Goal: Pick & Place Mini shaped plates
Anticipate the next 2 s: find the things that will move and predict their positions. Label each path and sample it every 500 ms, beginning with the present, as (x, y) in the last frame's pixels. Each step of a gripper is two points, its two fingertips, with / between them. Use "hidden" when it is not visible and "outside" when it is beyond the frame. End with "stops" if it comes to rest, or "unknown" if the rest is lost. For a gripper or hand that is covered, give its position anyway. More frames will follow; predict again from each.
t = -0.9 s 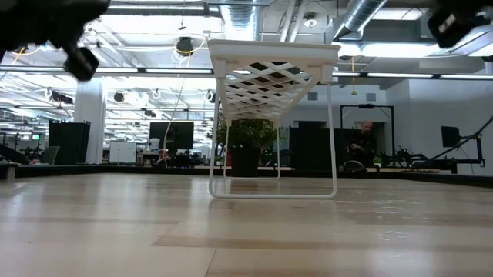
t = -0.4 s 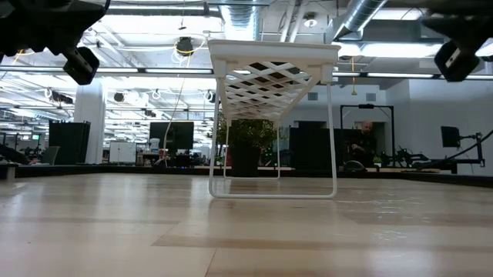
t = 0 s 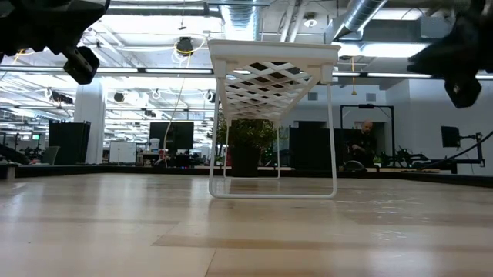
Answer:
robot's left gripper: (105, 44)/(104, 43) outside outside (105, 10)/(104, 8) (115, 21)/(115, 19)
robot's right gripper: (411, 56)/(409, 63) (409, 69)/(409, 76) (423, 85)/(418, 87) (430, 100)/(421, 99) (419, 94)/(411, 94)

